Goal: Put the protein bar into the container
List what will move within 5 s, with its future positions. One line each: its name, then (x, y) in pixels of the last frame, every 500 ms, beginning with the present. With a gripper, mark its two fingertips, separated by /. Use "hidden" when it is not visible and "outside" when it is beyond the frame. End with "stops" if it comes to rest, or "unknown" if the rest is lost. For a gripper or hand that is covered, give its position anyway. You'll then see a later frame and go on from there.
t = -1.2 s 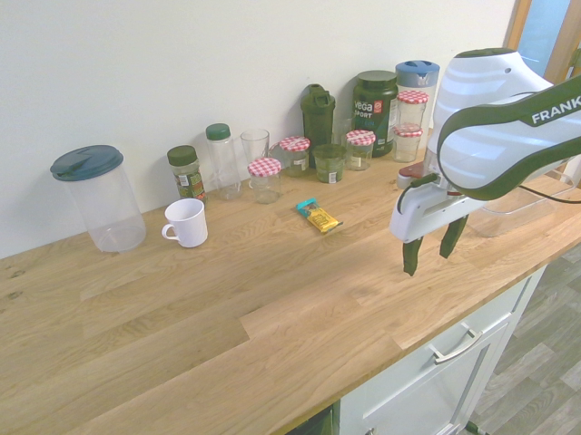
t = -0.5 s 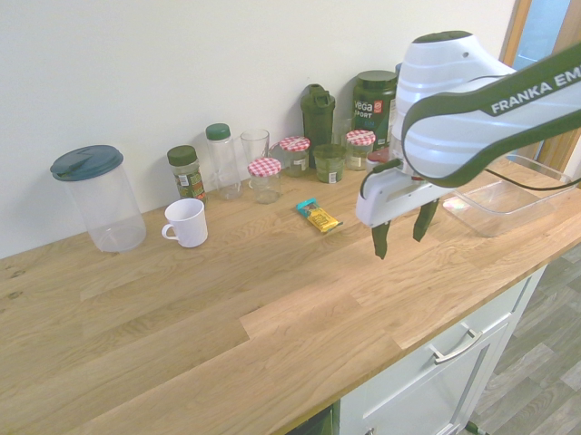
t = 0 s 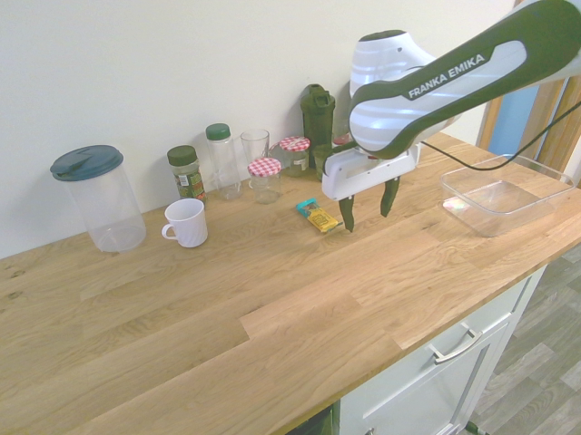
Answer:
yellow and teal protein bar: (319, 216) (319, 216) (319, 216) (319, 216) (319, 216) (319, 216) (329, 204) (347, 189) (441, 162) (473, 176) (476, 191)
robot gripper: (350, 232)/(384, 217) (334, 229)/(367, 214) (318, 226)/(350, 211) (306, 226)/(337, 211) (308, 230)/(338, 215) (312, 229)/(332, 216) (324, 216)/(340, 205) (343, 200)/(358, 190) (437, 173)/(452, 165) (469, 187)/(484, 180) (473, 200)/(487, 193)

